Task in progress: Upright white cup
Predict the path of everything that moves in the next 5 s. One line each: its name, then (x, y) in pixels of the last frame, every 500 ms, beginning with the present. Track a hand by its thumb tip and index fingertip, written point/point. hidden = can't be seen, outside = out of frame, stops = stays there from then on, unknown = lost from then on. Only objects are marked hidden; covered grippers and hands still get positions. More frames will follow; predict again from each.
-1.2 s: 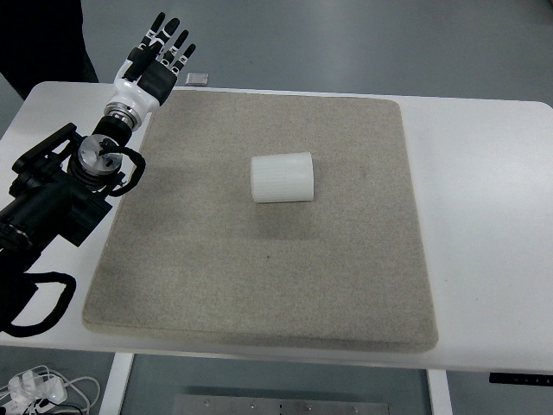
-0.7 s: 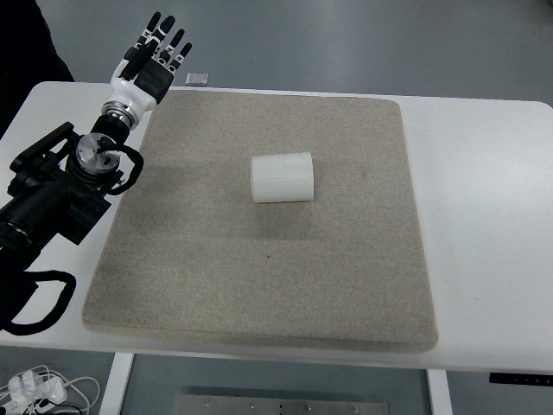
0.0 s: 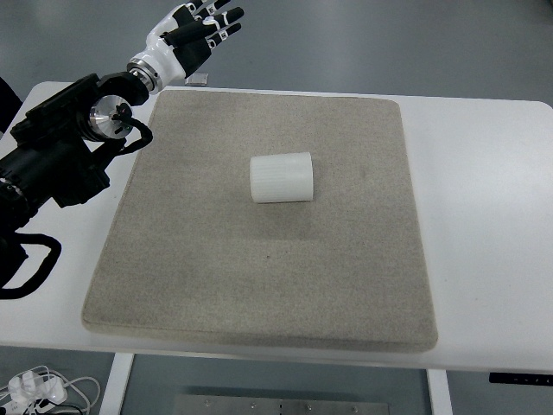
white cup: (282, 178) (282, 178) (282, 178) (282, 178) (282, 178) (280, 180) (283, 171) (287, 144) (283, 120) (262, 133) (250, 141)
black and white robot hand: (241, 11)/(216, 0) (307, 96)/(314, 38) (299, 159)/(334, 99) (280, 176)/(319, 125) (284, 191)/(325, 144) (281, 204)/(322, 159) (286, 195)/(323, 153) (291, 163)/(320, 118) (286, 134)/(305, 82) (263, 146)/(275, 89) (252, 152)/(258, 98)

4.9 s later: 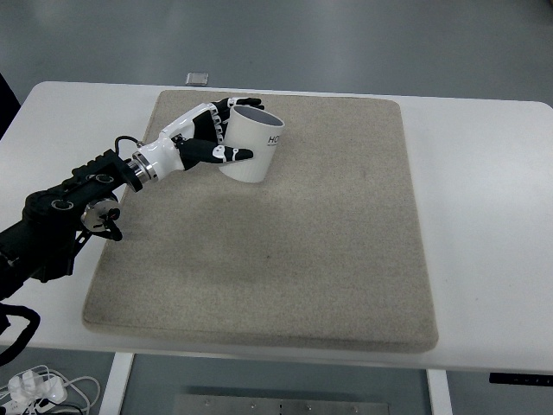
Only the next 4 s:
white cup: (251, 144) (249, 135) (253, 135) (259, 146) (262, 163) (258, 165) stops
black and white robot hand: (252, 155)/(260, 101) (253, 147)/(255, 93) (259, 147)/(258, 93) (264, 159)/(264, 102) (269, 160)/(269, 97) (247, 115)/(241, 60) (216, 48)/(198, 8) (190, 22)/(159, 0) (185, 34)/(161, 23)

